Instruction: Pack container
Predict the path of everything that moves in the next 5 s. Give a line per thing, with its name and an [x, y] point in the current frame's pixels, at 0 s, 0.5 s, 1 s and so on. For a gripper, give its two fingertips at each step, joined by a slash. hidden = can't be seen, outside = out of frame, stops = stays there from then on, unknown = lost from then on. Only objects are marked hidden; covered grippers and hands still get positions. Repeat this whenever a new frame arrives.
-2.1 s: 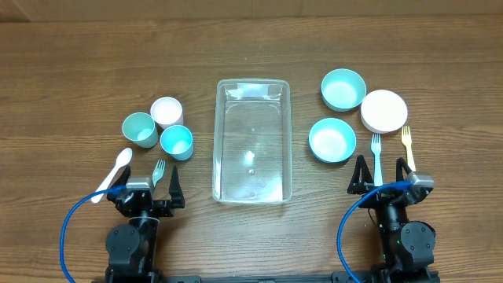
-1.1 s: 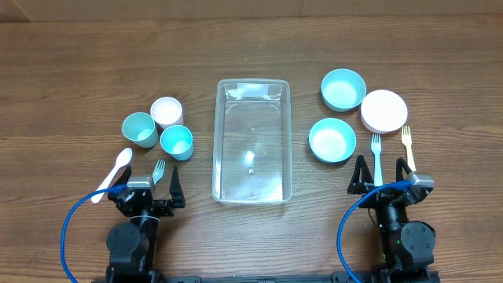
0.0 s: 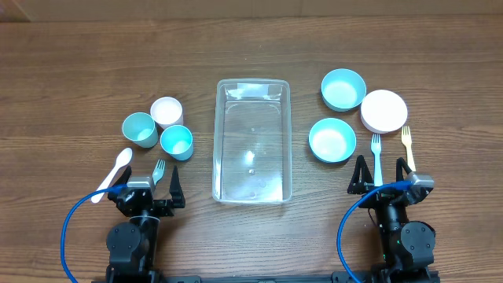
robot's right gripper: [360, 157]/[397, 160] [360, 157]/[397, 160] [359, 158]/[396, 160] [333, 170]/[361, 162] [319, 184]/[343, 167] [333, 140]/[369, 135] [345, 123]/[387, 124] [343, 132]/[384, 133] [337, 129]/[376, 131] [335, 138]/[368, 141] [332, 141]/[361, 144]

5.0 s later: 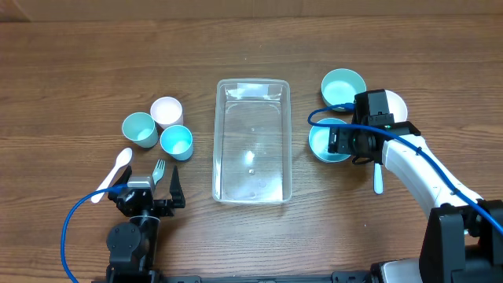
light blue bowl: [332, 140] [332, 140] [332, 140] [331, 140] [329, 139] [328, 139] [332, 116] [301, 102] [252, 112] [250, 117] [255, 121]
robot's right gripper: [332, 141]/[361, 144] [334, 146]/[356, 148] [340, 146]/[355, 148] [345, 148]/[354, 149] [348, 147]/[351, 147] [351, 141]/[351, 141] [357, 118]/[357, 118] [318, 101]/[318, 101] [275, 107]/[276, 107] [270, 106]/[271, 105] [274, 112]/[275, 111]

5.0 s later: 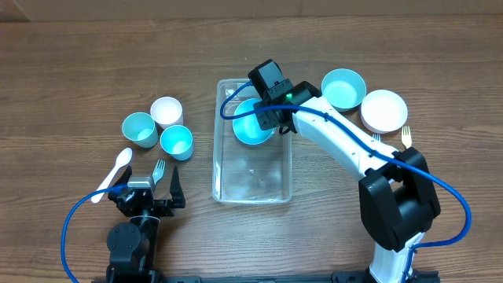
light blue bowl: [255, 121] [263, 119] [267, 119] stops
white bowl: [384, 112] [384, 112] [384, 112] [384, 112] [384, 112] [384, 112] [384, 112] [384, 112] [382, 112] [387, 105] [334, 108]
robot's right gripper: [274, 112]/[275, 111] [274, 110]/[287, 107] [275, 84]/[300, 78] [346, 76]/[370, 77] [375, 90]/[399, 97] [398, 105]/[417, 115] [394, 116]/[410, 124] [397, 120]/[409, 127] [399, 126]/[399, 126] [408, 117]/[408, 117] [356, 114]/[356, 114]

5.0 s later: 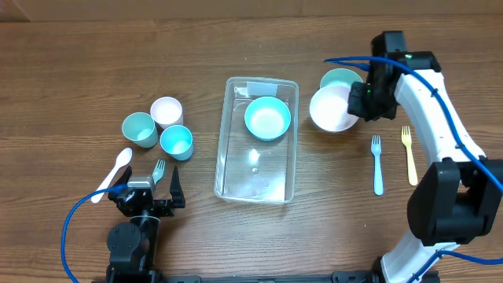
white bowl: [334, 108] [328, 97] [302, 103] [277, 108] [263, 110] [266, 109] [267, 116] stops
robot's right gripper: [356, 114]/[356, 114] [352, 102]/[352, 102] [288, 107]/[289, 107] [282, 106]/[283, 106] [285, 101]/[286, 101] [289, 103]/[290, 102] [278, 106]/[301, 100] [281, 106]/[313, 98] [361, 74]/[390, 84] [344, 102]/[363, 109] [352, 105]/[355, 106]

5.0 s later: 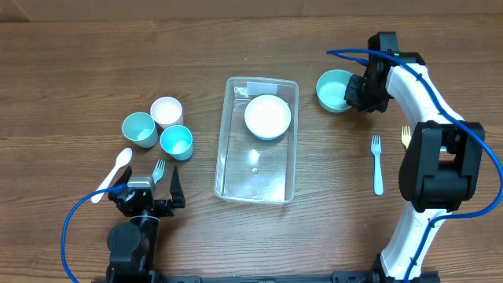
mint green bowl: [338, 91] [338, 93] [351, 80] [326, 87] [270, 100] [264, 105] [267, 116] stops
robot's left gripper: [132, 168]/[174, 168] [132, 168]/[174, 168] [132, 168]/[174, 168] [132, 168]/[174, 168] [132, 168]/[174, 168] [132, 168]/[174, 168] [132, 168]/[174, 168] [132, 168]/[174, 168] [132, 168]/[174, 168] [137, 170]/[179, 170] [125, 149]/[175, 150]
robot's right gripper: [352, 105]/[355, 106] [354, 106]/[354, 106] [374, 89]/[374, 89] [344, 94]/[344, 94] [296, 99]/[296, 99] [289, 102]/[289, 102] [283, 105]/[295, 104] [306, 96]/[322, 95] [385, 89]/[426, 105] stops

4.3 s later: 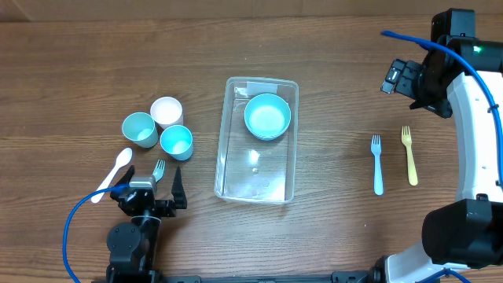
light blue cup: [177, 142] [177, 142] [177, 142] [177, 142] [177, 142] [177, 142] [182, 140] [193, 127] [201, 118] [204, 119] [206, 120]
robot's left gripper: [135, 167]/[177, 168] [100, 161]/[155, 159] [137, 160]/[177, 149] [151, 167]/[173, 154] [158, 154]/[175, 142] [156, 150]/[172, 139] [169, 150]/[174, 146] [174, 131]/[175, 130] [218, 116]/[228, 113] [197, 114]/[219, 107] [200, 123]/[212, 115]

